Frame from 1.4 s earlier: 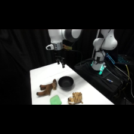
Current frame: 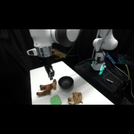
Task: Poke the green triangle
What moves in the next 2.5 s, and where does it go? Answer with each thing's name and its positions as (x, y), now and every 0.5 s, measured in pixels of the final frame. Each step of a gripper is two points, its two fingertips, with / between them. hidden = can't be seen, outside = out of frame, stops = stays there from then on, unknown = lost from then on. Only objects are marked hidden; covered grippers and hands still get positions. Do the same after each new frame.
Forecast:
black robot gripper: (49, 77)/(52, 80) (51, 85)/(51, 86) (51, 95)/(51, 96) (52, 100)/(52, 101) (51, 100)/(52, 101) (53, 92)/(54, 93)

